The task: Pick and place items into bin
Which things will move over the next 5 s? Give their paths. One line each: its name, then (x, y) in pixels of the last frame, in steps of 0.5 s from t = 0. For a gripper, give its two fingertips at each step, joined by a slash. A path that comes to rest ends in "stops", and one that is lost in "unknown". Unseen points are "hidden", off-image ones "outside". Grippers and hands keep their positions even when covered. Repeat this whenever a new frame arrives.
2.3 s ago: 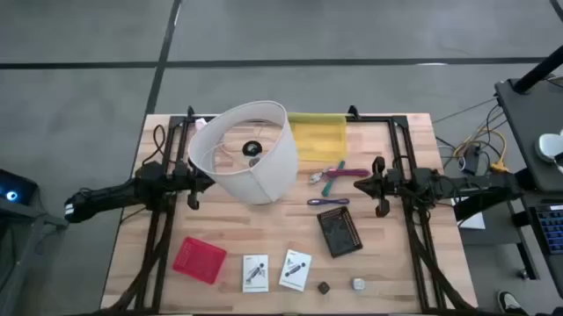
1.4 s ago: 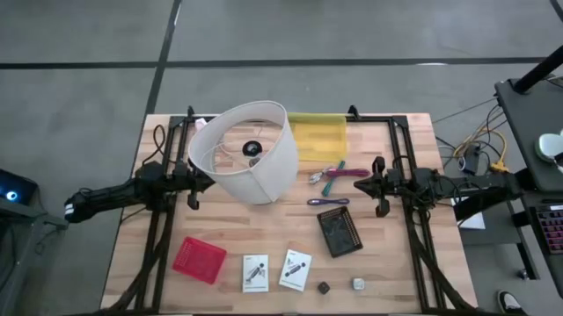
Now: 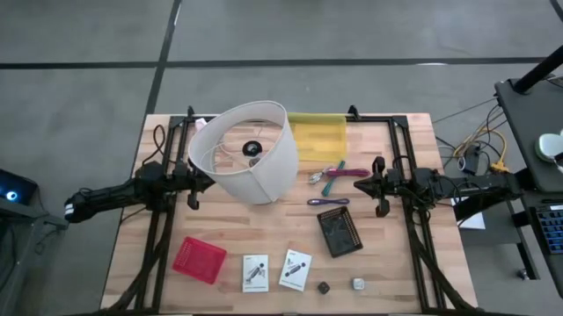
robot's left gripper: (221, 177)/(221, 177) (221, 177)/(221, 177) (221, 177)/(221, 177) (216, 169)/(216, 169) (215, 164)/(214, 169) (215, 165)/(213, 171) (222, 180)/(220, 185) (209, 197)/(205, 198) (197, 184)/(194, 186) (171, 190)/(168, 193) (156, 191)/(152, 194)
robot's right gripper: (352, 184)/(352, 184) (352, 185)/(352, 185) (354, 183)/(354, 183) (364, 172)/(364, 172) (357, 178)/(355, 174) (357, 181)/(356, 174) (357, 183)/(356, 176) (357, 186)/(356, 179) (359, 191)/(357, 186) (351, 215)/(350, 211) (355, 254)/(363, 251)

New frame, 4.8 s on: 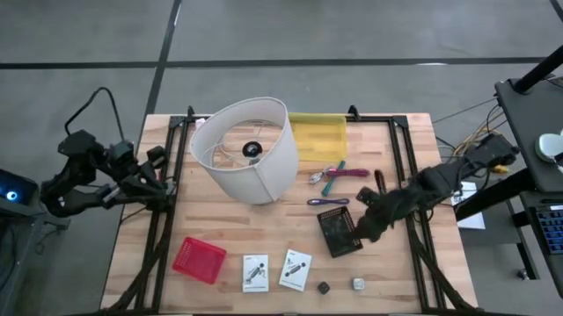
robot's right gripper: (348, 239)/(353, 235) (354, 272)/(365, 270) (351, 284)/(363, 282) (355, 279)/(367, 277) (354, 280)/(365, 278) (350, 285)/(361, 283) (350, 290)/(361, 287) (353, 290)/(360, 288) (345, 259)/(352, 257) (341, 236)/(348, 233) (339, 242)/(346, 238)

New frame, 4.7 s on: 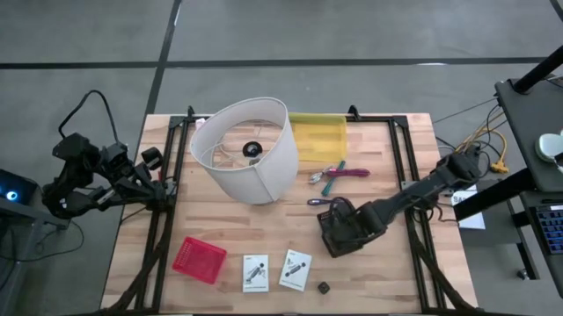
robot's right gripper: (342, 237)/(350, 233) (338, 243)/(344, 239) (338, 247)/(348, 241) (315, 254)/(321, 243) (321, 286)/(316, 270) (324, 301)/(314, 281) (325, 298)/(315, 282) (327, 293)/(319, 281) (327, 291)/(323, 283) (324, 264)/(323, 256) (338, 231)/(342, 225)

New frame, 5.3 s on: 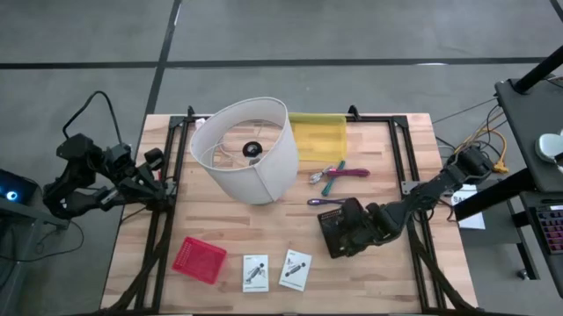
magenta bundled cable: (348, 173) (348, 173) (348, 173) (348, 173) (348, 173) (348, 173) (348, 173) (345, 173) (334, 160) (330, 131) (328, 135)
robot's left gripper: (159, 192)/(156, 195) (159, 192)/(156, 195) (159, 192)/(156, 195) (161, 188)/(158, 191) (165, 177)/(163, 180) stops
robot's right gripper: (340, 225)/(346, 222) (337, 228)/(345, 223) (334, 219)/(342, 214) (338, 188)/(342, 179) (347, 175)/(350, 164) (348, 178)/(347, 169) (347, 176)/(346, 170) (349, 174)/(349, 174) (327, 156)/(327, 156) (329, 130)/(329, 130) (329, 132)/(330, 132)

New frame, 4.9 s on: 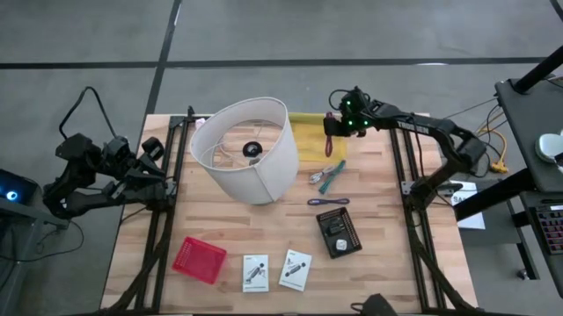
teal bundled cable: (332, 177) (332, 177) (332, 177) (332, 177) (332, 177) (330, 176) (329, 174) (330, 162) (333, 145) (334, 135) (334, 138)
robot's right gripper: (328, 133)/(329, 133) (325, 132)/(329, 132) (323, 164)/(321, 158) (328, 183)/(324, 175) (330, 190)/(326, 184) (330, 187)/(329, 185) (329, 190)/(329, 190) (313, 160)/(313, 160) (326, 118)/(326, 118) (336, 122)/(336, 122) (335, 122)/(337, 123)

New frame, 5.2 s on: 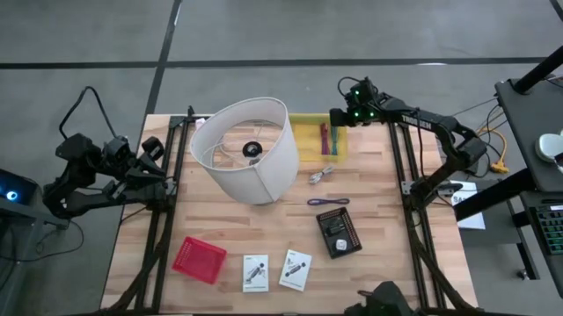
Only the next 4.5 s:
robot's right gripper: (331, 122)/(335, 122) (313, 155)/(312, 149) (320, 172)/(317, 165) (322, 177)/(320, 168) (319, 179)/(316, 170) (319, 180)/(316, 173) (317, 182)/(312, 173) (316, 183)/(311, 173) (319, 182)/(316, 177) (313, 186)/(313, 185)

